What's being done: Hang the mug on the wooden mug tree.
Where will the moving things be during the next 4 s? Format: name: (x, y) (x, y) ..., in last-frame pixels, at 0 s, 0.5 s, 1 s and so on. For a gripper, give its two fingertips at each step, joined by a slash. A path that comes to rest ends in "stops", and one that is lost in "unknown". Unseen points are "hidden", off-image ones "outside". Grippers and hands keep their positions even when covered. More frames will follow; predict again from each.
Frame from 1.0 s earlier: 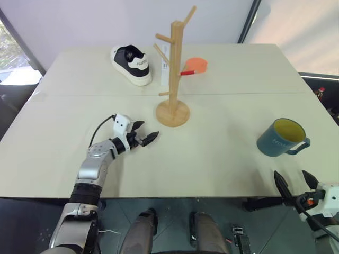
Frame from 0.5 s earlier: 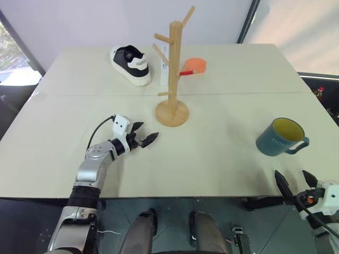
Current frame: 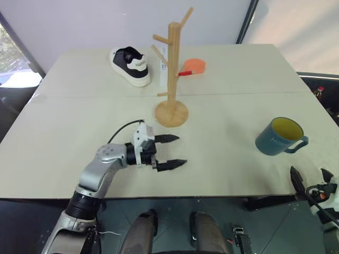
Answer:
teal mug with yellow-green interior: (282, 137) (281, 137) (277, 136) (255, 130) (197, 100) (187, 91) (178, 89) (173, 93) (176, 94)
left gripper: (180, 138)/(188, 161) (187, 141)/(194, 167) (186, 140)/(192, 166) (173, 132)/(182, 156) (146, 107)/(158, 126) (142, 105)/(156, 124) (140, 103)/(154, 122) (132, 106)/(148, 121) (103, 117)/(123, 122)
right gripper: (292, 166)/(322, 169) (289, 152)/(316, 154) (287, 144)/(306, 145) (271, 127)/(276, 126) (210, 83)/(213, 80) (198, 74)/(200, 71) (186, 73)/(190, 66) (188, 84)/(201, 64) (220, 103)/(235, 92)

